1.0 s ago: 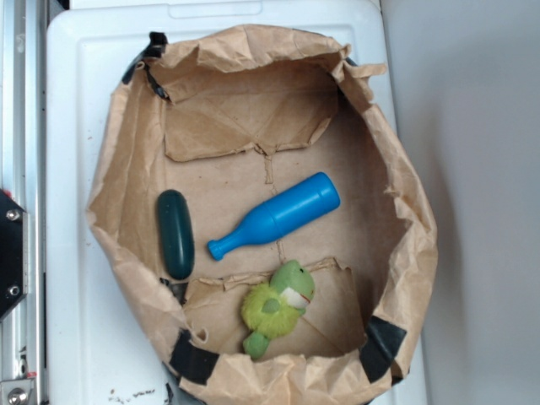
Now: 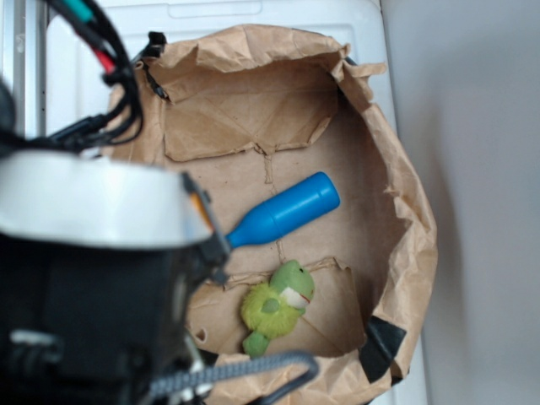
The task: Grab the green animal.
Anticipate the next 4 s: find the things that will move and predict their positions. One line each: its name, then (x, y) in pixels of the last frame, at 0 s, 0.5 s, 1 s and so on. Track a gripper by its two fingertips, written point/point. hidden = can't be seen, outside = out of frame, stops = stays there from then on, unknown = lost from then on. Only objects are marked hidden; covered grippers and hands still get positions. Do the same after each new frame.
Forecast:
green plush animal: (277, 306) (277, 306) (277, 306) (277, 306) (277, 306) (276, 306) (269, 306) (256, 311) hidden
blue plastic bottle: (278, 214) (278, 214) (278, 214) (278, 214) (278, 214) (278, 212) (277, 181) (275, 132) (275, 132)
black robot gripper: (139, 333)/(181, 278) (129, 263)/(174, 212) (127, 249)/(173, 198) (218, 257)/(264, 211) (274, 253)/(321, 211) (267, 270)/(319, 232) (257, 297)/(302, 263) (256, 290)/(281, 265) (249, 240)/(272, 218)

